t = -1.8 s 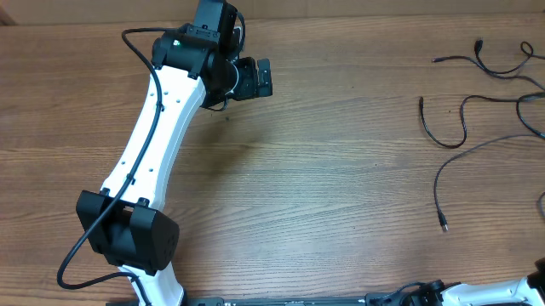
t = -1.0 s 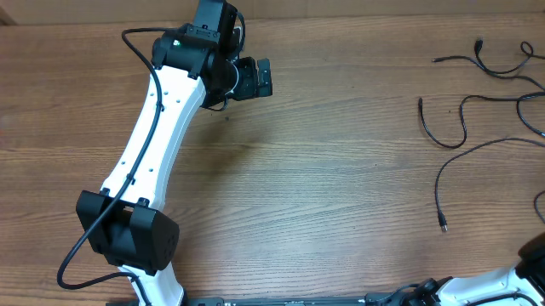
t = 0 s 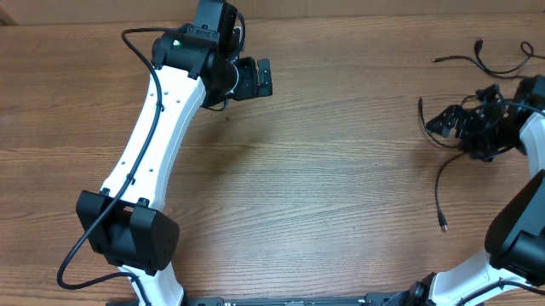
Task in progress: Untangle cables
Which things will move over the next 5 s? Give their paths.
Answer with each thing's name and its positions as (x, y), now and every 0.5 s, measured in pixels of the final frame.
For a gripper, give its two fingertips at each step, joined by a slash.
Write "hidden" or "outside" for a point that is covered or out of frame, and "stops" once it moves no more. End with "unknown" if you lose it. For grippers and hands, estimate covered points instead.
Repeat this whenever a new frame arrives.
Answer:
black USB cable: (475, 151) (475, 151) (475, 151) (477, 153) (482, 158) (484, 160) stops
robot's right gripper: (428, 128)/(457, 145) (416, 147)/(445, 163) (408, 151)/(437, 166) (401, 153)/(432, 168) (420, 165)/(457, 181) (436, 162)/(474, 179) (471, 165)/(508, 188) (471, 156)/(506, 179) (439, 143)/(475, 160) (412, 143)/(451, 153) (409, 160)/(446, 172)

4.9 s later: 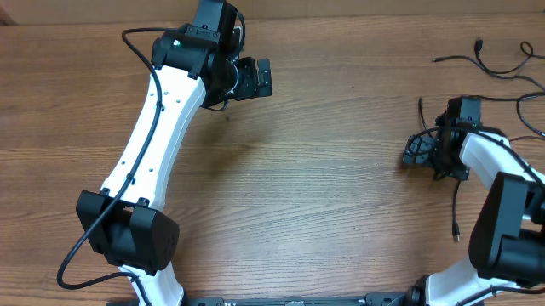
black USB cable: (484, 160) (492, 170) (501, 179) (509, 185) (508, 185) (508, 185) hidden hidden hidden hidden hidden
robot's right gripper: (408, 160)/(446, 171) (429, 164)/(466, 181) (457, 169)/(492, 192) (470, 173)/(503, 200) (486, 144)/(523, 171) (432, 88)/(477, 104) (411, 88)/(456, 99) stops

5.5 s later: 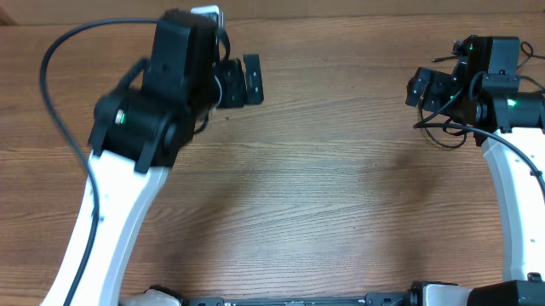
robot's left gripper: (203, 74)/(256, 71) (185, 93)/(238, 92) (172, 130)/(217, 134) (153, 158)/(197, 162) (158, 173)/(199, 173) (155, 180)/(197, 178) (152, 178)/(197, 180) (148, 179)/(194, 180) (143, 180)/(188, 179) (143, 180)/(188, 179) (147, 179)/(193, 180)

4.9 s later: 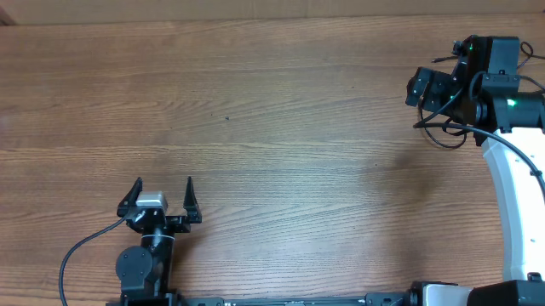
robot's right gripper: (411, 88)/(456, 99) (411, 88)/(456, 99) (411, 88)/(456, 99) (411, 88)/(456, 99) (411, 88)/(456, 99) (411, 88)/(456, 99) (414, 89)/(460, 101) (412, 96)/(457, 109) (407, 122)/(445, 138) (407, 152)/(442, 167) (404, 164)/(439, 177)

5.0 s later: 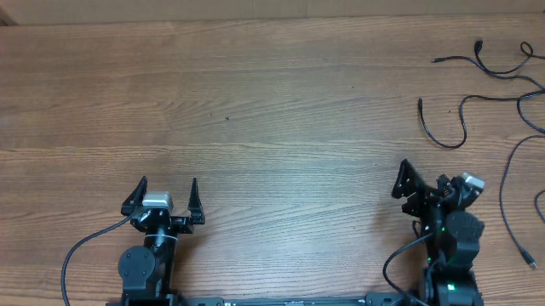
robot's right gripper: (404, 164)/(439, 177) (407, 168)/(441, 179) (413, 165)/(449, 174) (413, 165)/(449, 174) (412, 166)/(448, 174) (396, 172)/(442, 168) stops

